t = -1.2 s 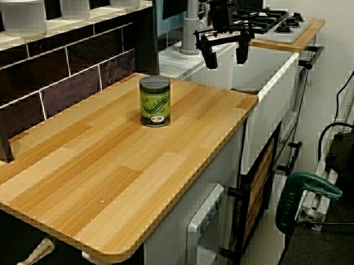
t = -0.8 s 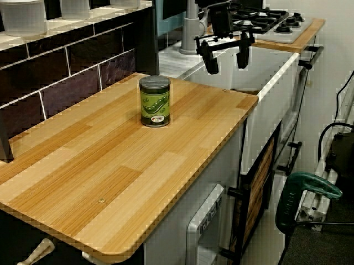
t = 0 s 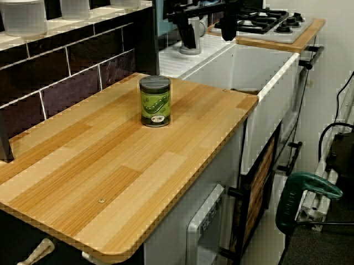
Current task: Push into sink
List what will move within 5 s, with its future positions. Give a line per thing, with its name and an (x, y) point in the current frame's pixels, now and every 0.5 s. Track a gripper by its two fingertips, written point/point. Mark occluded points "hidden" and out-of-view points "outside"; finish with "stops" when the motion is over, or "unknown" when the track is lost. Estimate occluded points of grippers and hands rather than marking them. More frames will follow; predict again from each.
green can of peas: (155, 102) (155, 102) (155, 102) (155, 102) (155, 102) (158, 100) (163, 98) (170, 93) (185, 81) (200, 69) hidden
black robot gripper: (191, 47)/(228, 40) (172, 85)/(209, 73) (156, 111)/(192, 97) (144, 118)/(176, 108) (133, 126)/(160, 120) (131, 125)/(153, 122) (138, 120)/(151, 118) (147, 113)/(155, 112) (171, 103)/(178, 101) (194, 92)/(200, 90) (201, 86)/(211, 83)

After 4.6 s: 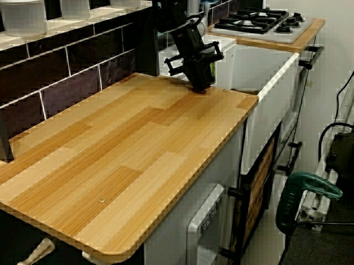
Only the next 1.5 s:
black robot gripper: (199, 90)/(205, 88) (202, 86)/(213, 81) (205, 81)/(221, 75) (208, 77)/(229, 68)

